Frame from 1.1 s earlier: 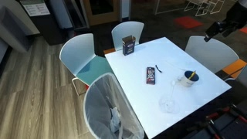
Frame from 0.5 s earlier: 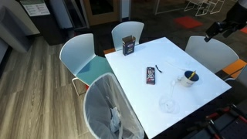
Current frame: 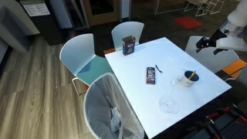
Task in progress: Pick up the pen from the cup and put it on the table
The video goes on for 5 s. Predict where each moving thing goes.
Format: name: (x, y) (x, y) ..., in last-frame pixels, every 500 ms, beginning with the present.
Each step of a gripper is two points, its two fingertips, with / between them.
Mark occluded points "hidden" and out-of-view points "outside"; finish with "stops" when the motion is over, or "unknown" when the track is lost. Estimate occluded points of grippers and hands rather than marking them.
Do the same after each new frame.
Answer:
yellow pen: (191, 76) (191, 76) (191, 76) (191, 76) (191, 76) (191, 77) (191, 77) (192, 75) (202, 61) (188, 62) (170, 64)
gripper: (213, 53)/(197, 52) (208, 60)/(194, 58) (208, 67)/(195, 64) (202, 73)/(190, 70) (198, 75)/(190, 72) (197, 76)/(189, 73) (192, 76)/(190, 75) (195, 71)/(192, 71) (209, 56)/(207, 55) (200, 55)/(199, 54) (176, 63)/(175, 62)

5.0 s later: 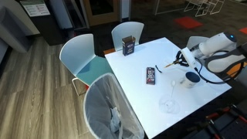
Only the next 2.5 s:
gripper: (176, 63)/(175, 62) (177, 60)/(176, 58) (174, 64)/(173, 63) (175, 67)/(173, 66) (179, 68)/(172, 63) (190, 62)/(179, 56)

